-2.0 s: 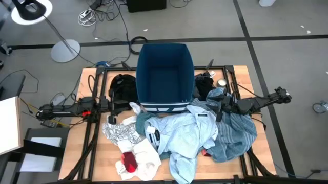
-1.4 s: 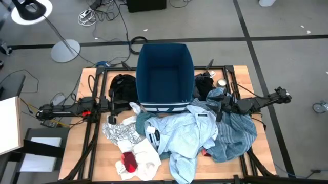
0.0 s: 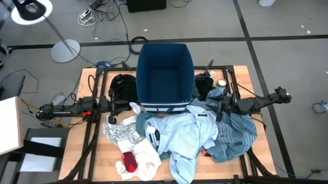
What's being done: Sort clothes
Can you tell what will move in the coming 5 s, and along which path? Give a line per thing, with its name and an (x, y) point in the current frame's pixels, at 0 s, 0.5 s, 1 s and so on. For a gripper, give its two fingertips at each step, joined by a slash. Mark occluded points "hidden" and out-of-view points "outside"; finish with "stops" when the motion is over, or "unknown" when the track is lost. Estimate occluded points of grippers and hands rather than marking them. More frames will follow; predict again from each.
black boxer briefs: (124, 92) (124, 92) (124, 92) (124, 92) (124, 92) (124, 92) (124, 92) (124, 92) (124, 92) (123, 91) (118, 84)
robot's left gripper: (128, 102)/(128, 108) (128, 102)/(128, 108) (128, 102)/(128, 108) (127, 101)/(127, 106) (109, 78)/(112, 81) (106, 72)/(111, 75) (116, 78)/(120, 81) (120, 85)/(123, 88) (120, 86)/(123, 89) (118, 82)/(118, 82) (104, 64)/(104, 64)

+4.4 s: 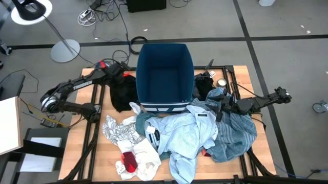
black boxer briefs: (124, 93) (120, 87) (109, 73) (127, 54) (143, 51) (162, 70) (162, 78) (163, 86) (163, 91) stops
robot's left gripper: (120, 85)/(120, 85) (107, 67)/(107, 67) (107, 45)/(107, 45) (115, 13)/(115, 13) (136, 7)/(136, 7) (154, 40)/(154, 40) (154, 45)/(155, 48) (147, 57)/(148, 61) (115, 68)/(116, 72) (114, 96)/(115, 99) (126, 107)/(126, 110)

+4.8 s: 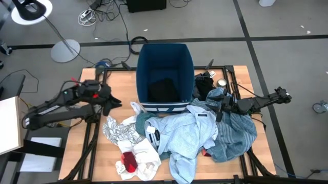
red sock: (129, 162) (129, 162) (129, 162) (129, 162) (129, 162) (130, 162) (131, 151) (149, 110) (160, 77) (161, 79) (160, 87)
robot's left gripper: (123, 103)/(123, 106) (127, 115)/(126, 118) (129, 125)/(129, 129) (128, 139)/(128, 143) (128, 149)/(128, 154) (129, 156)/(129, 159) (127, 148)/(127, 149) (144, 105)/(144, 105) (156, 68)/(156, 68) (147, 64)/(149, 69) (125, 63)/(127, 68)

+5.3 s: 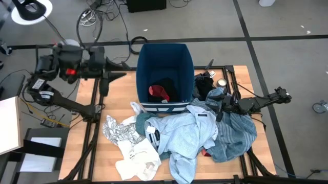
robot's left gripper: (126, 68)/(127, 74) (129, 84)/(130, 89) (135, 95)/(136, 99) (136, 103)/(136, 107) (135, 105)/(136, 109) stops
robot's right gripper: (205, 104)/(207, 97) (205, 104)/(207, 97) (205, 104)/(207, 97) (205, 104)/(207, 97) (205, 104)/(207, 97) (209, 94)/(212, 88) (227, 69)/(232, 66) (232, 52)/(241, 48) (220, 49)/(227, 46) (210, 63)/(214, 61) (208, 81)/(212, 78)

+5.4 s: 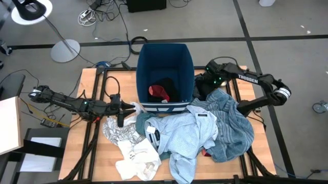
black garment with white tag: (204, 86) (198, 74) (192, 61) (184, 55) (173, 79) (168, 88) stops
light blue shirt: (183, 137) (183, 137) (183, 137) (183, 137) (183, 137) (183, 137) (183, 137) (183, 137) (183, 137) (181, 138) (176, 129)
robot's left gripper: (135, 107)/(136, 110) (136, 109)/(136, 113) (138, 111)/(139, 114) (139, 111)/(140, 115) (139, 111)/(140, 115) (139, 111)/(140, 115) (140, 116)/(141, 120) (139, 119)/(139, 123) stops
robot's right gripper: (207, 91)/(210, 89) (214, 79)/(215, 79) (216, 52)/(216, 52) (184, 35)/(184, 35) (182, 52)/(185, 49) (209, 74)/(212, 70) (219, 105)/(222, 102) (210, 129)/(213, 126) (201, 131)/(203, 127) (189, 134)/(189, 134) (172, 115)/(173, 115)

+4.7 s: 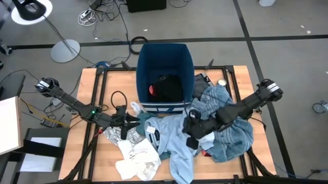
light blue shirt: (180, 138) (174, 123) (172, 99) (174, 82) (174, 92) (173, 102) (173, 104) stops
robot's right gripper: (181, 131)/(181, 130) (171, 99)/(171, 99) (182, 21)/(182, 21) (155, 24)/(155, 24) (176, 68)/(177, 67) (183, 72)/(186, 67) (200, 95)/(204, 89) (202, 125)/(206, 119) (188, 135)/(191, 129) (170, 129)/(172, 124) (160, 117)/(160, 117)

